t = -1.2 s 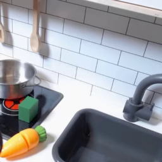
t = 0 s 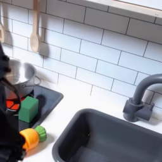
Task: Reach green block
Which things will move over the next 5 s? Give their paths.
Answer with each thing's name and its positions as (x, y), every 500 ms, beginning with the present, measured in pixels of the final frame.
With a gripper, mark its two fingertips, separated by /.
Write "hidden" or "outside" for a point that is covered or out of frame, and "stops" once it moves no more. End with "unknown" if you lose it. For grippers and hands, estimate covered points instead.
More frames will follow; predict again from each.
black robot gripper: outside (0, 141)/(15, 156) (0, 125)/(23, 138) (0, 109)/(31, 120) (3, 99)/(33, 108) (6, 92)/(35, 101) (9, 92)/(36, 101) (12, 96)/(38, 105) (15, 101)/(41, 109) (17, 106)/(42, 114) (18, 111)/(43, 120)

